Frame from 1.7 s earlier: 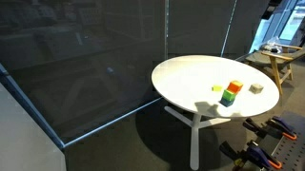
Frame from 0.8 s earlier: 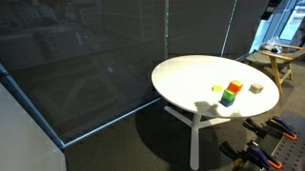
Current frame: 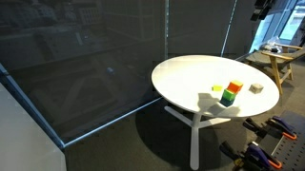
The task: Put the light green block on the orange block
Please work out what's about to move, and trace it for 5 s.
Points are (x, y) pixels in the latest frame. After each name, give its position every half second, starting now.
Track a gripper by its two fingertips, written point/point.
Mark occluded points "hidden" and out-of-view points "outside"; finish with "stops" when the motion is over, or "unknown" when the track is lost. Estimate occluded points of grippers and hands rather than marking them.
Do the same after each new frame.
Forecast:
gripper: (261, 21)/(253, 22) (256, 24)/(244, 24) (253, 29)/(240, 29) (251, 36)/(237, 37) (247, 43)/(233, 43) (245, 48)/(231, 48) (243, 53)/(229, 53) (242, 57)/(228, 57) (242, 61)/(228, 62) (240, 62)/(226, 63) (239, 62)/(226, 63)

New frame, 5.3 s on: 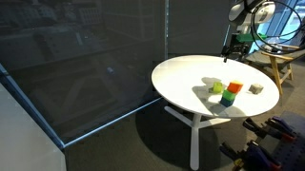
gripper: (239, 62)/(226, 63) (237, 63)/(224, 64) (236, 67)/(223, 68) (235, 72)/(222, 73) (231, 75)/(218, 75) (229, 78)/(216, 78) (228, 79)/(215, 79) (228, 80)/(215, 80) (228, 81)/(215, 81) (227, 82)/(215, 82) (225, 82)/(213, 82)

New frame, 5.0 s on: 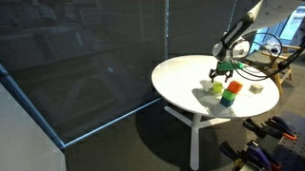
light green block: (217, 87) (217, 87) (217, 87) (218, 87) (221, 86) (221, 82) (220, 76) (219, 70) (221, 67) (224, 66) (225, 66)
gripper: (225, 82)/(213, 82) (224, 83)/(212, 83) (224, 84)/(212, 84) (222, 86)/(214, 86) (226, 85)/(218, 86) (225, 80)/(217, 81) (223, 75)/(216, 75) (223, 69)/(215, 70) (225, 66)/(218, 66) (229, 65)/(222, 65) (230, 65)/(222, 66)

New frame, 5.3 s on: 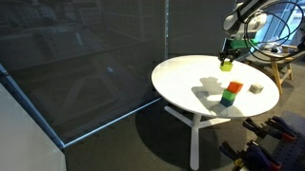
light green block: (226, 66) (226, 64) (225, 62) (226, 58) (229, 57) (232, 58) (234, 61) (236, 64) (238, 67) (239, 70) (240, 71)
gripper: (230, 65)/(222, 66) (229, 64)/(222, 65) (229, 61)/(221, 61) (229, 58)/(222, 58) (232, 56)/(225, 57) (233, 58)/(226, 58) (233, 60)/(226, 61) (236, 63)/(230, 64) (239, 66)/(233, 68) (240, 69)/(234, 71) (241, 69)/(235, 72)

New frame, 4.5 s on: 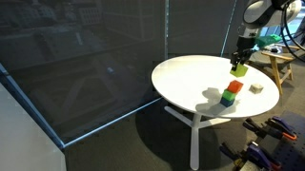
light green block: (239, 70) (240, 71) (241, 72) (241, 74) (241, 75) (241, 76) (240, 77) stops
gripper: (240, 69)/(234, 71) (241, 69)/(235, 72) (241, 70)/(235, 72) (241, 72)/(236, 74) (242, 73)/(236, 76) (242, 74)/(236, 76) (241, 74)/(235, 77) (241, 75)/(236, 78) (243, 73)/(235, 78) (244, 72)/(234, 76) (244, 67)/(234, 72)

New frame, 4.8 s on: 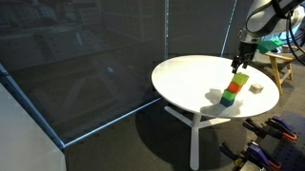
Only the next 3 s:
gripper: (244, 69)/(234, 74) (246, 66)/(236, 70) (247, 62)/(237, 66) (238, 59)/(230, 64) (231, 58)/(223, 63) (232, 55)/(223, 60) (233, 55)/(223, 59)

